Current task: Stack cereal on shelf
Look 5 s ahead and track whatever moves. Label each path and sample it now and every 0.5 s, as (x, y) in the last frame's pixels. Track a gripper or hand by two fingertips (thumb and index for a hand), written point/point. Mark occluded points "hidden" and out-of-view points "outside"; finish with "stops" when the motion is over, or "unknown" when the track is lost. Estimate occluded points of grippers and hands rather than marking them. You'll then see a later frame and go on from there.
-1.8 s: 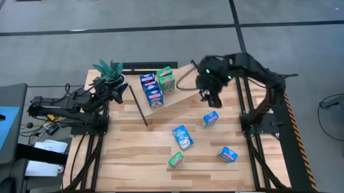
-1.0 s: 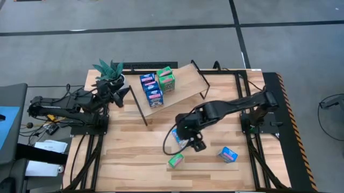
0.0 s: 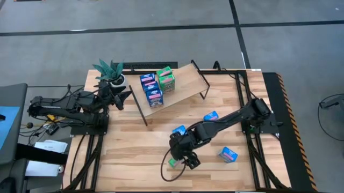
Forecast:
green cereal box: (176, 160) (176, 160) (175, 160) (175, 156) (175, 147) (178, 123) (181, 95) (175, 96) stops
robot's right gripper: (182, 163)/(174, 151) (180, 164)/(174, 152) (182, 162)/(177, 152) (181, 160)/(176, 151) (181, 155)/(179, 150) (183, 117)/(182, 112) (187, 95)/(186, 90) (182, 97)/(181, 92) (180, 94)/(179, 89) stops

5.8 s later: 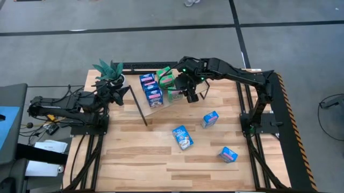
robot's right gripper: (179, 94)/(177, 86) (179, 92)/(177, 83) (183, 89)/(181, 78) (199, 97)/(198, 92) (198, 96)/(198, 94) (184, 102)/(184, 102) (181, 96)/(181, 96) (182, 94)/(182, 94) (183, 89)/(183, 88) (182, 90)/(182, 89) (181, 91)/(181, 90)

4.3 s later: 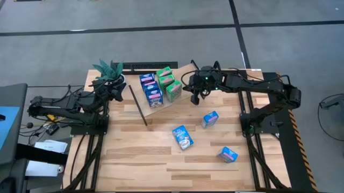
light blue cereal box: (210, 119) (210, 119) (210, 119) (210, 119) (210, 119) (210, 119) (210, 119) (210, 119) (210, 119) (209, 115) (204, 98)
robot's right gripper: (183, 89)/(183, 89) (181, 89)/(181, 89) (180, 91)/(180, 91) (183, 92)/(183, 91) (213, 109)/(212, 100) (215, 121)/(212, 110) (216, 121)/(212, 108) (218, 123)/(214, 110) (216, 123)/(212, 113) (216, 120)/(213, 114) (212, 107)/(210, 101)

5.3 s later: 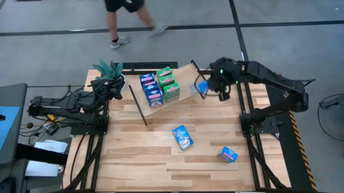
light blue cereal box: (200, 87) (194, 81) (187, 75) (184, 72) (183, 72) (184, 71) stops
human hand: outside outside (211, 191)/(210, 184) (211, 192)/(210, 184) (212, 192)/(211, 183) (217, 192)/(216, 183) (222, 192)/(220, 183) (214, 187)/(215, 180) (199, 185)/(199, 177) (198, 183)/(197, 176) (200, 184)/(196, 177)
robot's right gripper: (208, 87)/(207, 81) (194, 73)/(192, 67) (192, 73)/(190, 67) (191, 72)/(189, 66) (190, 72)/(188, 63) (190, 71)/(188, 61) (193, 62)/(192, 52) (187, 51)/(187, 50) (176, 53)/(176, 53) (176, 55)/(176, 55) (177, 59)/(177, 59)

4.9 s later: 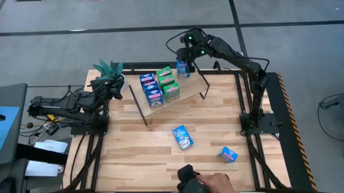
robot's left gripper: (117, 79)/(124, 81) (117, 80)/(124, 81) (117, 80)/(124, 81) (117, 80)/(124, 81) (119, 81)/(125, 82) (121, 82)/(127, 84) (123, 84)/(128, 87) stops
robot's right gripper: (177, 59)/(177, 58) (178, 61)/(178, 60) (177, 58)/(177, 57) (201, 65)/(201, 65) (231, 105)/(232, 102) (240, 142)/(244, 136) (235, 158)/(239, 149) (232, 161)/(237, 148) (233, 157)/(241, 145) (232, 156)/(240, 145) (231, 159)/(238, 148)

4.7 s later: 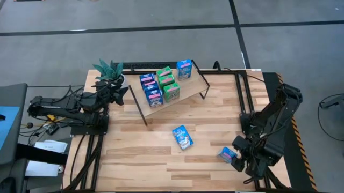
light blue cereal box: (227, 155) (227, 155) (226, 154) (222, 147) (211, 119) (197, 84) (189, 79) (189, 78) (189, 78) (188, 77) (188, 76)
robot's right gripper: (232, 158)/(239, 146) (230, 159)/(238, 148) (233, 158)/(237, 150) (230, 153)/(232, 147) (220, 120)/(220, 114) (203, 80)/(203, 73) (196, 78)/(195, 72) (196, 78)/(194, 73) (196, 79)/(194, 72) (197, 75)/(195, 66) (200, 76)/(199, 66)

